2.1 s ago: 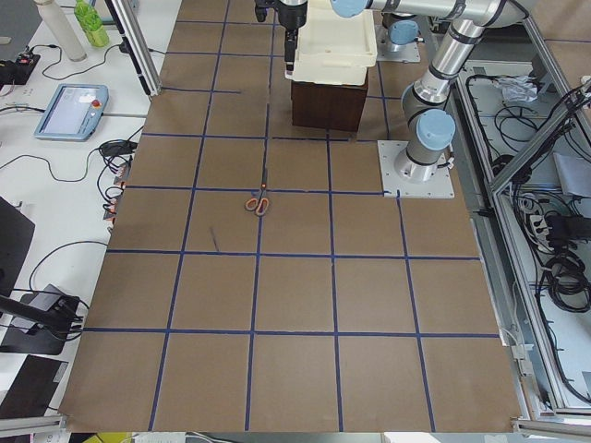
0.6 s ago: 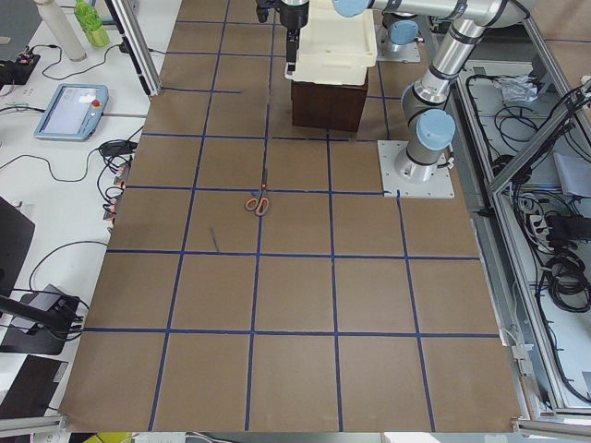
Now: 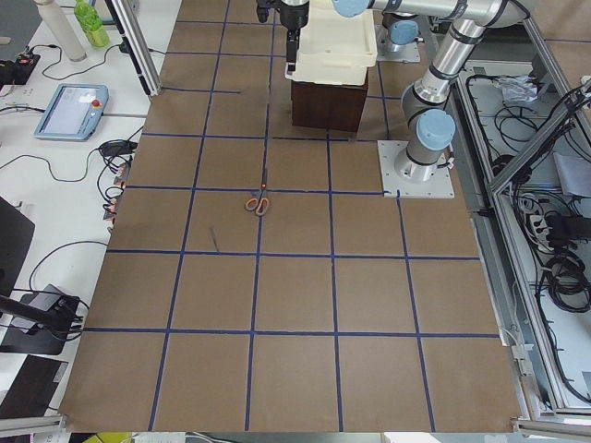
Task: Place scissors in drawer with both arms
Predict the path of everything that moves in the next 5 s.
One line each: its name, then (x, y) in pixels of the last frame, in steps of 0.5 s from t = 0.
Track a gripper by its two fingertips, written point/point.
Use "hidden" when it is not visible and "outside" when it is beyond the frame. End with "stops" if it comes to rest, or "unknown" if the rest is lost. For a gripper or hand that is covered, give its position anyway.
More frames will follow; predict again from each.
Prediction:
robot's left gripper: (292, 71)/(294, 53) (292, 71)/(294, 53) (292, 74)/(295, 55) (285, 97)/(294, 79) (264, 140)/(281, 124) (253, 171)/(275, 161) (255, 190)/(280, 185) (255, 193)/(280, 192) (255, 193)/(280, 194) (254, 191)/(275, 193) (257, 193)/(271, 195)
robot's right gripper: outside outside outside outside outside (260, 12)/(248, 2) (260, 30)/(242, 23) (274, 49)/(255, 47) (285, 56)/(266, 57) (291, 59)/(272, 61) (295, 61)/(277, 63)

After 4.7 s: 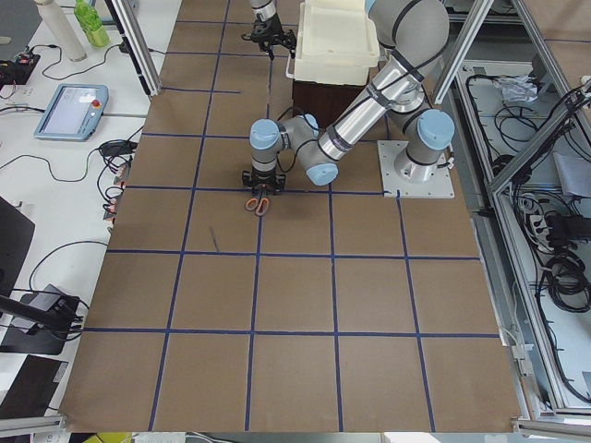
orange-handled scissors: (260, 197) (260, 198) (260, 198) (260, 198) (258, 197) (254, 195) (253, 186) (251, 176) (250, 169) stops
wooden drawer with white handle: (317, 68) (317, 68) (316, 68) (312, 69) (307, 69) (302, 69) (296, 69) (290, 69) (284, 69) (280, 69) (277, 69)
robot's left gripper: (255, 191)/(274, 193) (258, 194)/(269, 195) (258, 194)/(267, 195) (258, 193)/(266, 194) (256, 193)/(265, 194) (252, 189)/(260, 190) (248, 178)/(257, 178) (248, 169)/(256, 169) (248, 164)/(257, 164) stops
robot's right gripper: (293, 60)/(274, 61) (296, 62)/(277, 64) (295, 63)/(276, 65) (289, 63)/(270, 65) (284, 63)/(265, 64) (277, 63)/(259, 64) (271, 65)/(252, 65) (264, 64)/(246, 65) (260, 62)/(241, 62) (255, 62)/(237, 62) (252, 62)/(234, 61)

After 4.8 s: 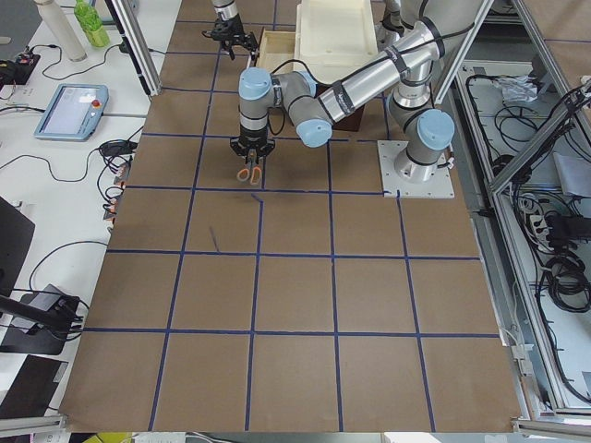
orange-handled scissors: (251, 167) (251, 166) (250, 165) (250, 164) (251, 139) (253, 97) (258, 76) (266, 67) (271, 63) (273, 67) (274, 72)
robot's left gripper: (248, 162)/(257, 162) (247, 161)/(256, 162) (247, 160)/(256, 160) (248, 160)/(257, 161) (247, 145)/(256, 145) (247, 93)/(256, 93) (261, 61)/(270, 61) (266, 54)/(274, 54) (268, 59)/(276, 58) (272, 64)/(279, 63) (269, 66)/(284, 64)
robot's right gripper: (253, 62)/(235, 62) (251, 62)/(232, 61) (248, 63)/(229, 62) (247, 58)/(228, 56) (247, 49)/(228, 47) (251, 5)/(233, 1) outside outside stops

